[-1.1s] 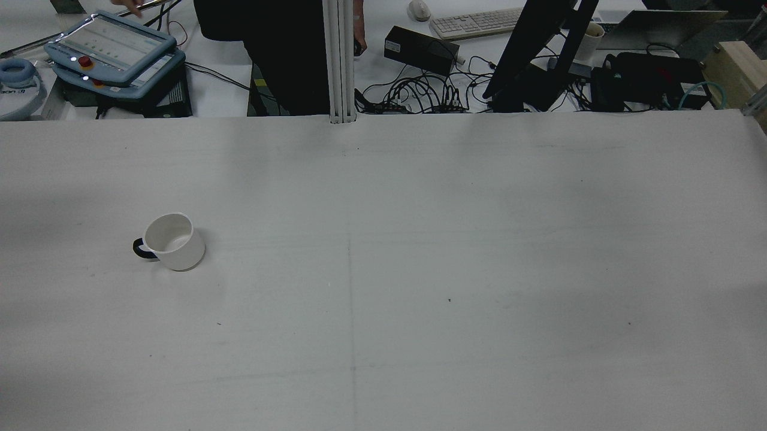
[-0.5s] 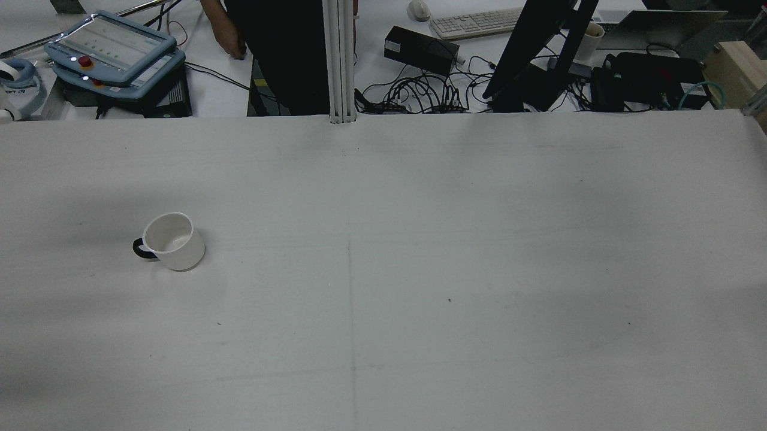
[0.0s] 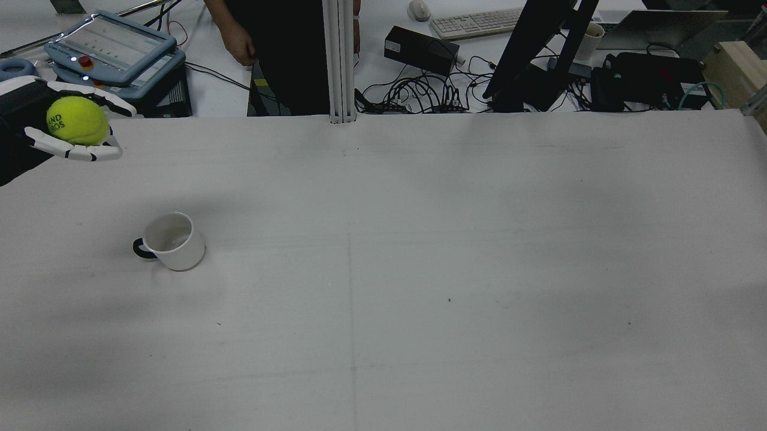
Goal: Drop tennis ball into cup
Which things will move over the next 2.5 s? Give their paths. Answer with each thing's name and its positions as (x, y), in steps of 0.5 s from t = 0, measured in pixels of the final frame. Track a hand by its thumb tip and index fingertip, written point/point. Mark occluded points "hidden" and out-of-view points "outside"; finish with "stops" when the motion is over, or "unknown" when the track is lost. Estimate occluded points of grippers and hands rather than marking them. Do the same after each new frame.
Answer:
yellow tennis ball: (78, 122) (114, 168) (150, 214) (159, 215) (176, 239) (174, 242)
five-fingered robot hand: (120, 152)/(134, 113) (133, 164)/(149, 118) (146, 177)/(164, 123) (154, 181)/(171, 118) (146, 169)/(159, 101) outside

